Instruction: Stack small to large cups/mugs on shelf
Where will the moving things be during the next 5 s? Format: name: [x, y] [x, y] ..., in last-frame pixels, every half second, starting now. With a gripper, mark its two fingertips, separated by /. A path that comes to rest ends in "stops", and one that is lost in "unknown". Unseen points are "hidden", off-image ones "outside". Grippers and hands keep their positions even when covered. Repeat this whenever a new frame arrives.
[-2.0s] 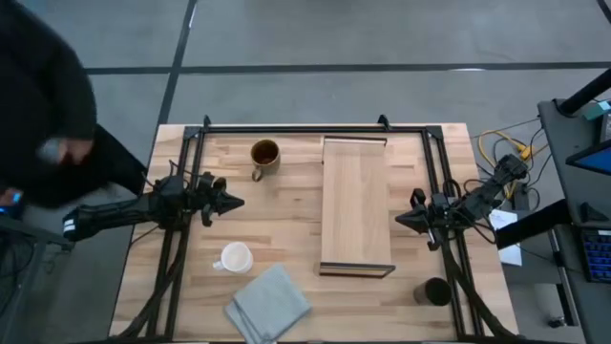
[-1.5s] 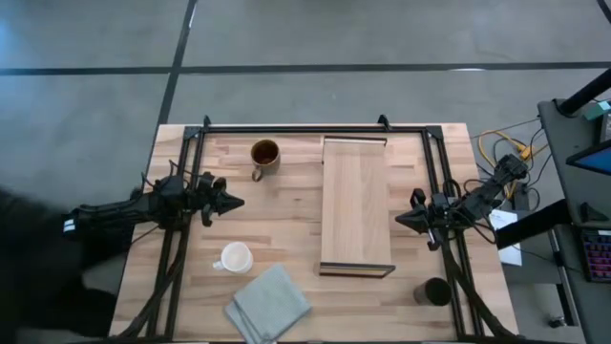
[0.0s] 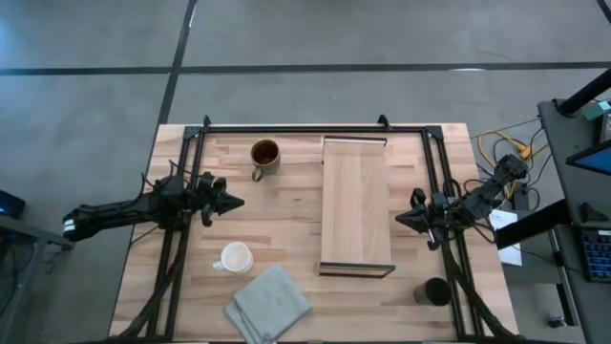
white mug: [235, 258] [235, 258] [235, 258] [235, 258] [235, 258] [235, 261] [237, 260] [245, 251] [278, 206] [319, 170] [336, 163]
robot's left gripper: [246, 205]/[246, 205] [244, 195]/[244, 195] [224, 204]/[224, 204] [238, 208]/[238, 208] [241, 229]/[241, 231] [238, 243]/[238, 246] [240, 242]/[240, 245] [241, 241]/[241, 241] [271, 186]/[271, 186] [314, 150]/[314, 150] [330, 146]/[330, 146]
robot's right gripper: [396, 218]/[396, 218] [403, 202]/[403, 202] [394, 205]/[394, 205] [374, 220]/[374, 220] [363, 230]/[363, 230] [362, 231]/[362, 231] [362, 231]/[362, 231] [362, 231]/[362, 231] [362, 231]/[362, 231] [371, 199]/[371, 199] [377, 176]/[377, 176]

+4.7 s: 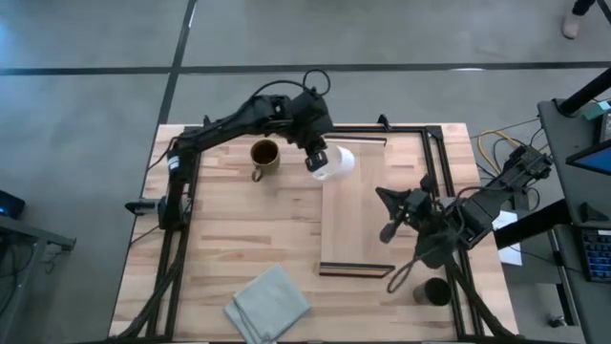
white mug: [333, 163] [339, 162] [342, 159] [344, 159] [346, 160] [347, 161] [347, 161] [348, 160] [349, 159] stops
robot's left gripper: [326, 146]/[326, 146] [331, 145]/[331, 145] [334, 141]/[334, 141] [338, 142]/[338, 142] [338, 141]/[338, 141] [341, 145]/[341, 145] [342, 144]/[342, 144] [346, 138]/[348, 142] [345, 139]/[347, 144] [349, 139]/[351, 143] [350, 135]/[352, 139]
robot's right gripper: [378, 188]/[378, 188] [378, 166]/[378, 166] [380, 157]/[380, 157] [376, 149]/[376, 149] [369, 144]/[369, 144] [366, 148]/[366, 148] [365, 150]/[365, 150] [365, 151]/[365, 151] [369, 150]/[369, 150] stops

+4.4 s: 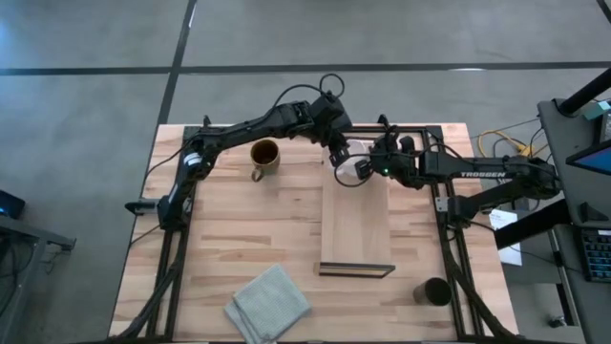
robot's left gripper: [347, 140]/[349, 144] [349, 137]/[351, 141] [348, 129]/[350, 133] [302, 145]/[304, 150] [275, 155]/[278, 159] [271, 152]/[274, 155] [274, 152]/[277, 156] [275, 155]/[278, 158] [276, 155]/[279, 159] [272, 163]/[274, 164] [272, 174]/[273, 175]
robot's right gripper: [370, 148]/[370, 148] [372, 146]/[372, 146] [381, 141]/[381, 141] [395, 149]/[395, 149] [391, 156]/[391, 156] stops

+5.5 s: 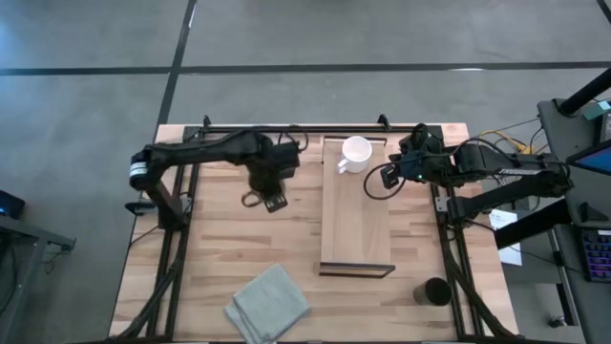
olive-brown mug: [264, 185] [299, 188] [326, 191] [334, 197] [335, 198] [336, 199] [338, 200] [339, 201] [340, 202] [343, 201] [345, 199]
robot's left gripper: [275, 195]/[275, 196] [303, 196]/[304, 197] [331, 202]/[331, 203] [337, 206]/[338, 207] [340, 206]/[340, 208] [339, 208]/[339, 209] [339, 209]/[339, 210] [343, 209]/[343, 211] [348, 206]/[349, 211] [354, 204]/[354, 210] [356, 204]/[357, 209]
robot's right gripper: [390, 157]/[390, 157] [387, 158]/[387, 158] [385, 163]/[385, 163] [375, 170]/[375, 170] [365, 184]/[365, 184] [357, 190]/[357, 190] [359, 191]/[359, 191] [358, 193]/[358, 193] [359, 195]/[359, 195] [364, 196]/[364, 196] [368, 197]/[368, 197]

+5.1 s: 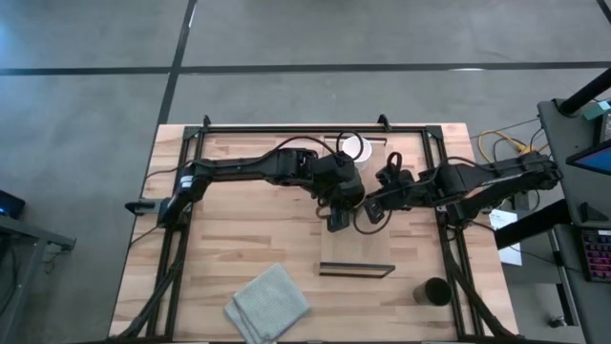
robot's left gripper: [356, 204]/[357, 210] [358, 207]/[358, 213] [358, 195]/[358, 200] [331, 196]/[331, 196] [327, 196]/[327, 196] [328, 196]/[328, 196] [332, 198]/[332, 198] [336, 199]/[336, 199] [337, 198]/[337, 198] [327, 186]/[327, 186] [313, 176]/[313, 176]
robot's right gripper: [368, 196]/[368, 196] [373, 195]/[373, 195] [386, 188]/[386, 188] [391, 181]/[391, 181] [385, 187]/[385, 187] [376, 193]/[376, 193] [374, 193]/[374, 193] [373, 193]/[373, 193] [381, 188]/[381, 188] [402, 197]/[402, 197] [420, 227]/[420, 226]

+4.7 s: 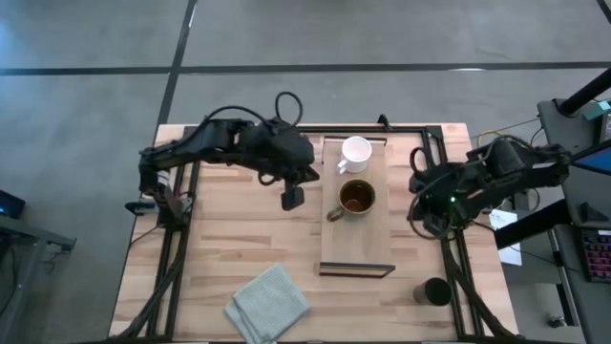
dark tumbler cup: [432, 292] [432, 292] [432, 292] [432, 292] [432, 288] [432, 283] [432, 278] [399, 239] [381, 235] [367, 239] [358, 243]
robot's left gripper: [320, 177]/[320, 177] [310, 177]/[310, 177] [303, 179]/[303, 179] [302, 180]/[302, 180] [302, 180]/[302, 180] [302, 180]/[302, 180] [303, 180]/[303, 180] [305, 181]/[305, 181] [319, 198]/[319, 198] [328, 213]/[328, 213] [335, 232]/[335, 232]
robot's right gripper: [408, 219]/[408, 219] [424, 236]/[426, 233] [439, 257]/[443, 252] [448, 283]/[452, 279] [447, 284]/[451, 281] [444, 282]/[446, 281] [454, 269]/[454, 269] [420, 225]/[420, 225] [405, 222]/[405, 222] [389, 234]/[389, 234] [382, 234]/[382, 233]

